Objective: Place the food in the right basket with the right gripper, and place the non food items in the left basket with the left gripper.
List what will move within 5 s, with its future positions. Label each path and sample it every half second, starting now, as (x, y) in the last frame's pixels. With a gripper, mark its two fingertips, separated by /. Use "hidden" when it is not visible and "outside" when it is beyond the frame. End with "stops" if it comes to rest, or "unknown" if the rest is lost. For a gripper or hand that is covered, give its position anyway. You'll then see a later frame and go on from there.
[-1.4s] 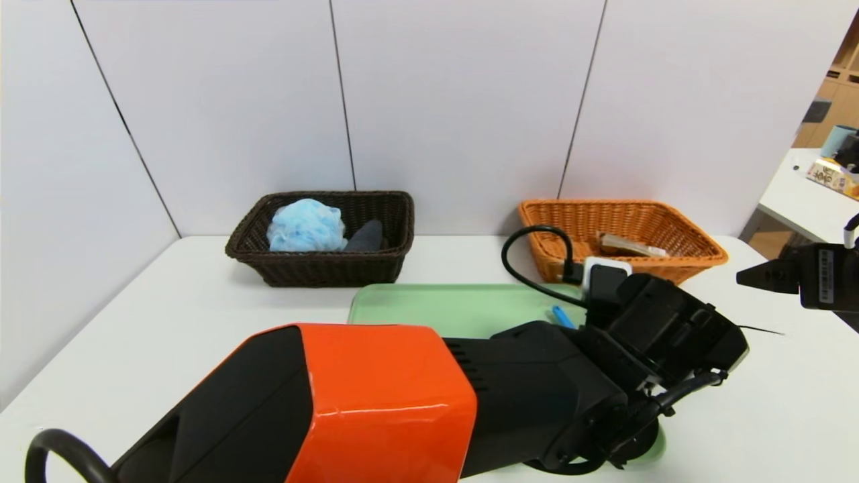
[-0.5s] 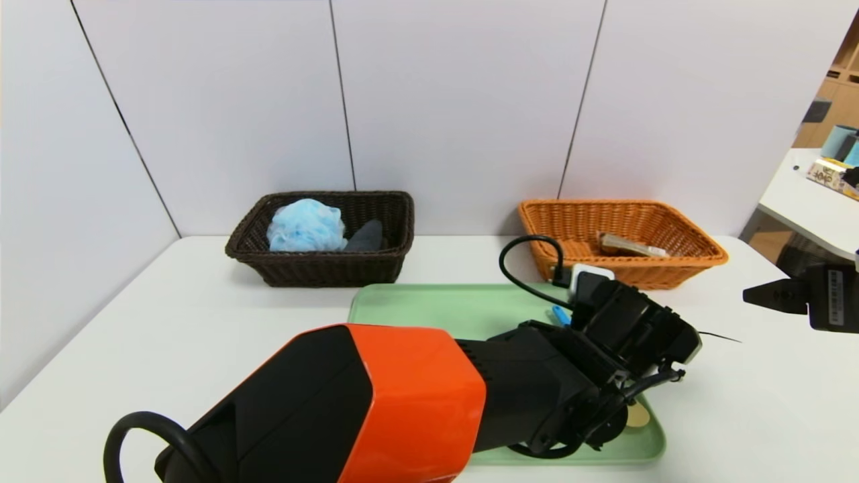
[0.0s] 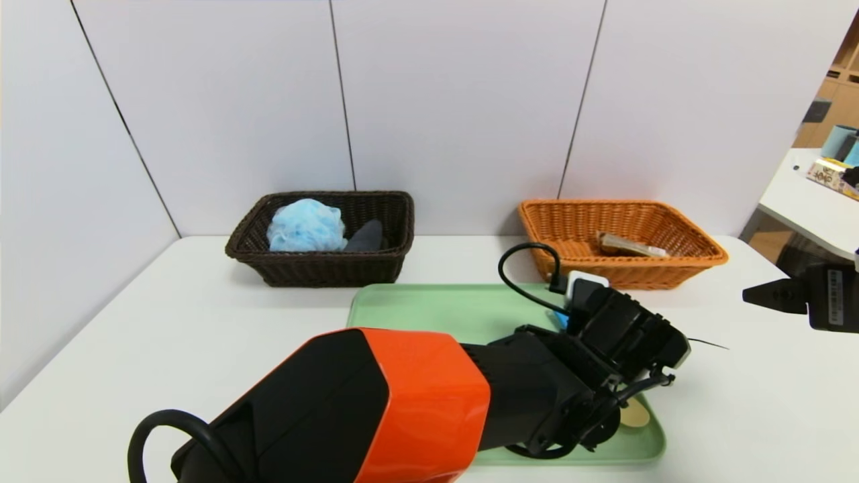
yellow spoon with blue handle: (601, 368) (593, 361) (584, 355) (569, 344) (465, 269) (362, 198) (324, 192) (341, 202) (348, 213) (349, 225) (362, 234)
robot's left gripper: (531, 328)/(598, 348) (544, 333)/(581, 345) (559, 338)/(564, 340) (550, 313)/(556, 315) (491, 243)/(497, 245) (378, 176)/(384, 177) (338, 178)/(343, 180) (367, 196)/(370, 198) (365, 208)/(366, 211) (359, 211)/(366, 220) (351, 190)/(374, 212)

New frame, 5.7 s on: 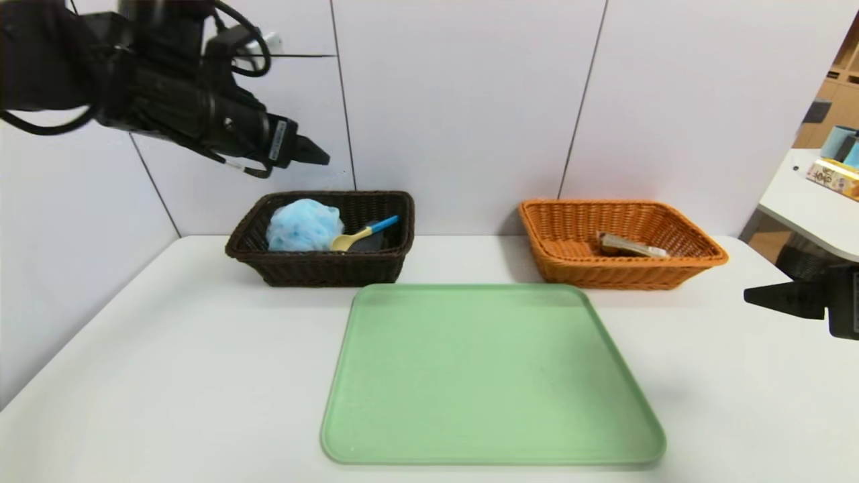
robot's left gripper: (276, 145)/(327, 158) (122, 189)/(200, 200) outside/(69, 316) outside/(4, 417) outside outside outside outside outside outside outside
robot's right gripper: (749, 299)/(846, 303) (779, 299)/outside outside outside outside outside outside outside outside outside outside

